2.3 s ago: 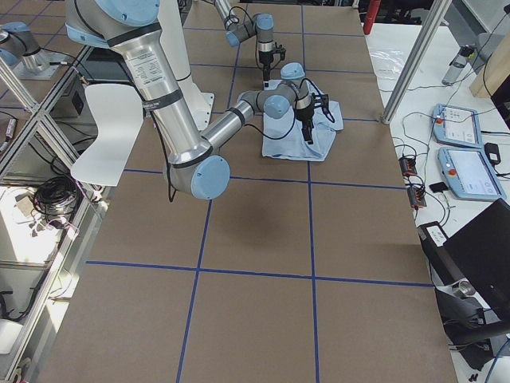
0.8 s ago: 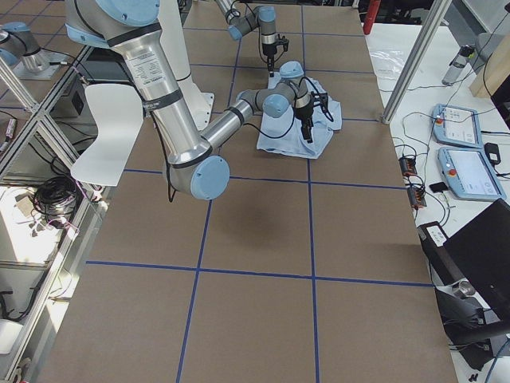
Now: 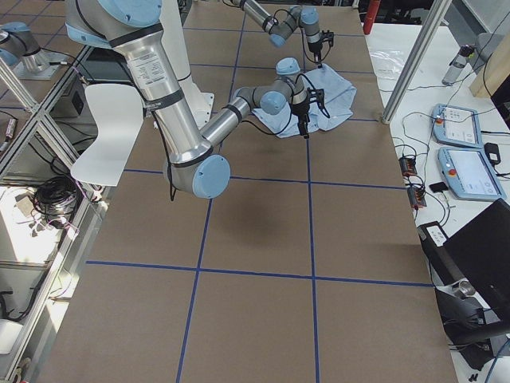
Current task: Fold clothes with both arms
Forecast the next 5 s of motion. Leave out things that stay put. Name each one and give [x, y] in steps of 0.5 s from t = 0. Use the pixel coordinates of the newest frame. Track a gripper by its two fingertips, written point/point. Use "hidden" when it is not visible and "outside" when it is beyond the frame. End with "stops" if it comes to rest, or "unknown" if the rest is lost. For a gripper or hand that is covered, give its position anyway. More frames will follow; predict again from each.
light blue shirt: [308, 105] [312, 104] [315, 102] [318, 101] [318, 101] [318, 101] [317, 101] [317, 101] [312, 105] [304, 113] [299, 117]
robot's left gripper: [318, 68]/[318, 68] [342, 64]/[342, 64] [335, 51]/[333, 58] [326, 44]/[324, 51] [324, 44]/[322, 51] stops
robot's right gripper: [308, 123]/[307, 138] [304, 118]/[304, 133] [304, 110]/[302, 125] [312, 106]/[307, 119] [310, 114]/[306, 124] [304, 120]/[301, 128] [303, 122]/[301, 128] [301, 123]/[301, 123] [295, 122]/[295, 122] [270, 128]/[270, 128] [264, 133]/[264, 133]

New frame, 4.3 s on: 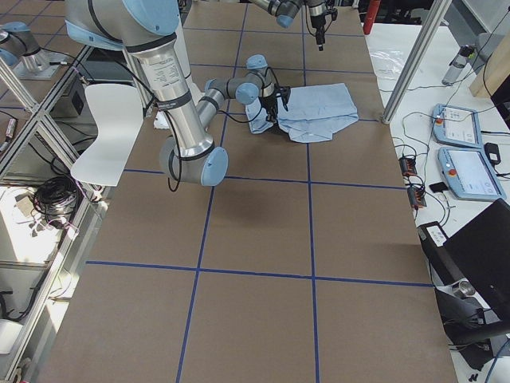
light blue shirt: [305, 112] [300, 115] [296, 119] stops
robot's right gripper: [277, 125]/[277, 125] [264, 131]/[264, 131] [269, 134]/[268, 135] [279, 113]/[278, 123] [279, 105]/[281, 115] [272, 111]/[277, 119] [269, 115]/[274, 121] [269, 118]/[275, 123] [270, 122]/[277, 126] [277, 137]/[285, 140] [275, 144]/[284, 148]

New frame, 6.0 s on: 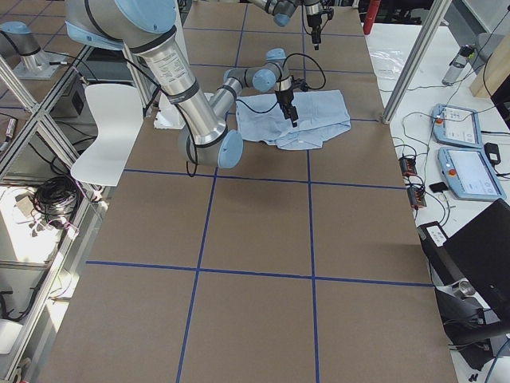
robot's left gripper: [319, 44]/[317, 51] [319, 44]/[317, 51] [319, 44]/[317, 51] [319, 44]/[317, 51] [319, 45]/[316, 51] [292, 63]/[292, 68] [256, 81]/[257, 88] [243, 89]/[245, 96] [243, 95]/[244, 101] [241, 97]/[242, 103] [240, 99]/[241, 103]
robot's right gripper: [287, 119]/[295, 127] [284, 125]/[292, 132] [285, 132]/[294, 137] [298, 146]/[309, 149] [300, 140]/[309, 148] [292, 125]/[296, 138] [284, 119]/[286, 134] stops

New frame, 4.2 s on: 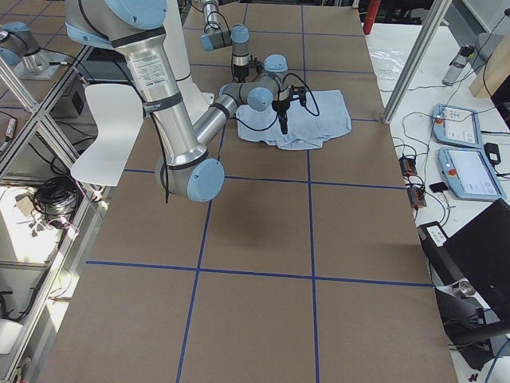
robot's right gripper: [283, 119]/[285, 133] [283, 119]/[285, 133] [283, 119]/[285, 134] [275, 112]/[272, 127] [252, 112]/[242, 126] [248, 120]/[236, 131] [249, 123]/[238, 133] stops

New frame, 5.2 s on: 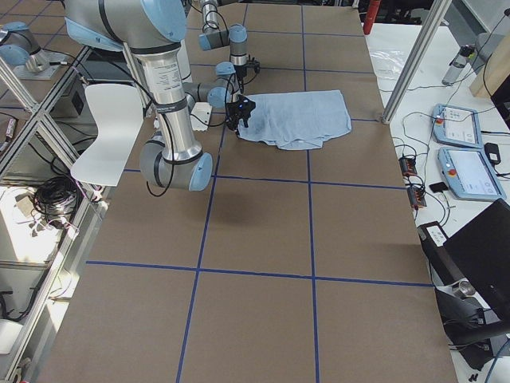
light blue shirt: [294, 119] [295, 119] [295, 119] [287, 118] [279, 117] [273, 117] [279, 118] [283, 118] [287, 119] [290, 119] [291, 119]
robot's left gripper: [240, 100]/[240, 101] [240, 100]/[240, 101] [240, 100]/[240, 100] [235, 91]/[235, 91] [227, 75]/[227, 75] [244, 72]/[244, 72] [268, 72]/[268, 72] [287, 79]/[287, 79] [304, 89]/[304, 89] [312, 93]/[312, 93] [313, 82]/[314, 89]
robot's right gripper: [247, 127]/[238, 134] [243, 130]/[242, 130] [243, 127]/[243, 127] [236, 112]/[236, 112] [223, 96]/[223, 96] [238, 97]/[238, 97] [261, 97]/[260, 97] [283, 104]/[283, 104] [301, 114]/[301, 114] [308, 119]/[308, 119] [314, 111]/[310, 120]

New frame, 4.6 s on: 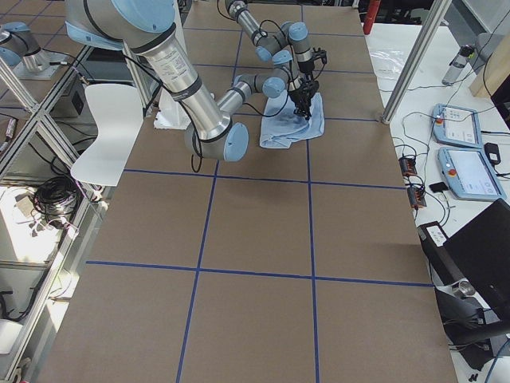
robot's left gripper: [313, 92]/[313, 92] [311, 80]/[311, 88] [299, 92]/[299, 101] [308, 97]/[308, 107] [323, 87]/[325, 98] [322, 82]/[323, 93] [306, 59]/[304, 68] [299, 48]/[295, 57] [301, 20]/[294, 29] outside/[290, 3] outside
robot's right gripper: [309, 118]/[309, 119] [315, 109]/[309, 120] [313, 110]/[308, 124] [312, 111]/[307, 125] [311, 113]/[307, 126] [311, 117]/[308, 130] [317, 127]/[316, 141] [311, 132]/[312, 147] [297, 149]/[300, 167] [290, 182]/[296, 202] [263, 220]/[268, 246]

